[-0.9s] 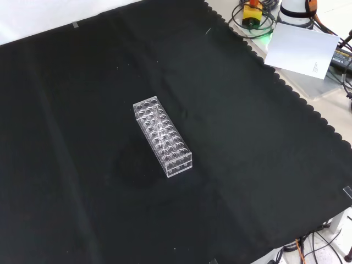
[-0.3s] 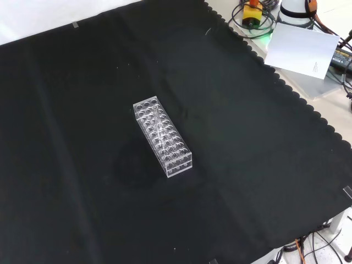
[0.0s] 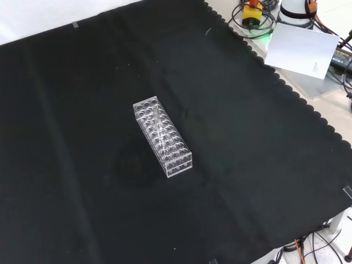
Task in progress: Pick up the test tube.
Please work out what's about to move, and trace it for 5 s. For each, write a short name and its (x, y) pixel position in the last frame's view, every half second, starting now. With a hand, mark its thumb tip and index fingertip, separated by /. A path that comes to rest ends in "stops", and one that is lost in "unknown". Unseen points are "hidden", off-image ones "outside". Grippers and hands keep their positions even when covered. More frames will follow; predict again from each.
white robot hand: outside outside (179, 23)/(140, 23) (166, 48)/(131, 53) (158, 71)/(127, 80) (161, 90)/(133, 103) (168, 98)/(143, 112) (171, 104)/(149, 117) (169, 107)/(148, 119) (167, 110)/(148, 121) (165, 112)/(151, 119)

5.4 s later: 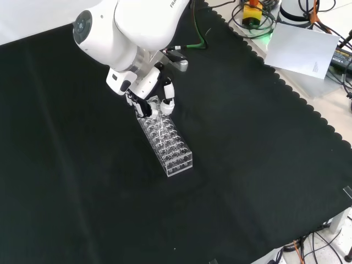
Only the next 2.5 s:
clear test tube: (161, 127) (160, 124) (159, 119) (156, 111) (154, 104) (151, 96)
white robot hand: (164, 112)/(156, 115) (163, 109)/(155, 113) (162, 106)/(153, 109) (160, 98)/(151, 102) (159, 91)/(149, 94) (157, 83)/(147, 87)

